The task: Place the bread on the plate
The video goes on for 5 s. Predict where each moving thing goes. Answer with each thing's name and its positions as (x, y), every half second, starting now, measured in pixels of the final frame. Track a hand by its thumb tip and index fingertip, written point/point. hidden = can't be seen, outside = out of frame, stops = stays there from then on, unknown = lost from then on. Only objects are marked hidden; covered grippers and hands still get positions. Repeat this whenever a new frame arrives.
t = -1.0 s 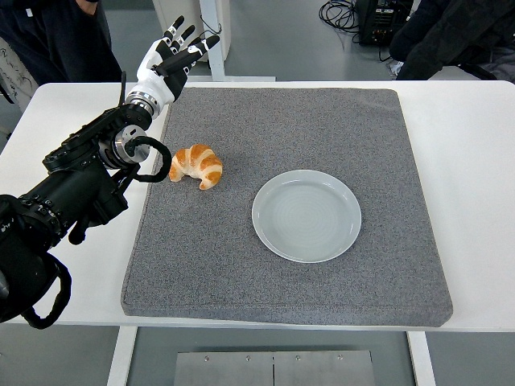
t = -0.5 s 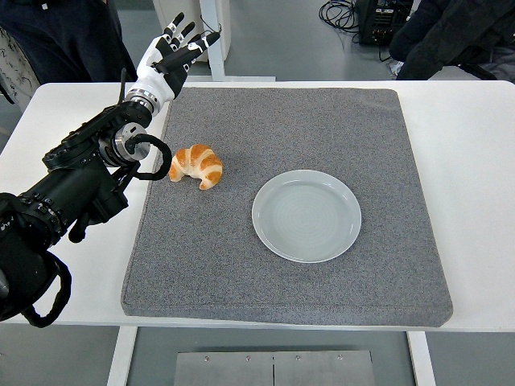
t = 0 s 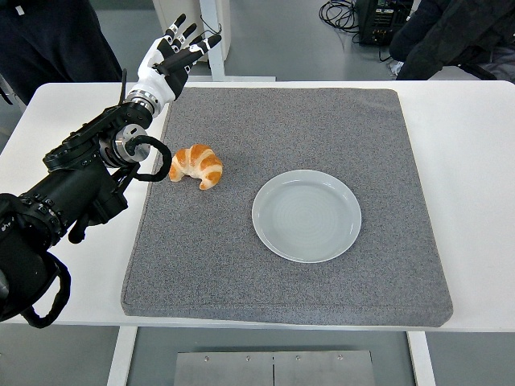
croissant: (196, 166) (196, 166) (196, 166) (196, 166) (196, 166) (196, 166) (196, 166) (197, 164) (205, 104) (213, 35) (264, 33)
white and black robot hand: (220, 37)/(183, 16) (243, 59)/(215, 15) (223, 113)/(229, 45) (197, 157)/(229, 90) (187, 175)/(228, 117) (189, 183)/(229, 128) (197, 183)/(234, 129) (198, 179)/(221, 150) (205, 118)/(229, 93) (212, 52)/(239, 23) (263, 50)/(292, 19)

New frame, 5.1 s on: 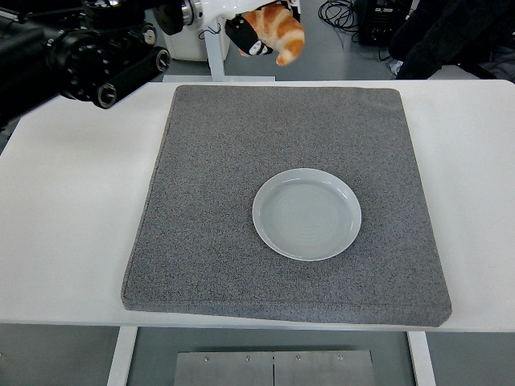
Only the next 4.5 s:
croissant: (272, 34) (305, 39) (332, 131) (322, 187) (308, 213) (308, 211) stops
white and black robot hand: (270, 51)/(299, 20) (304, 57)/(334, 25) (328, 144)/(362, 123) (316, 197)/(351, 183) (300, 220)/(340, 208) (301, 221)/(353, 201) (341, 216)/(434, 184) (367, 120)/(435, 39) (324, 30)/(322, 0) (277, 1)/(237, 0)

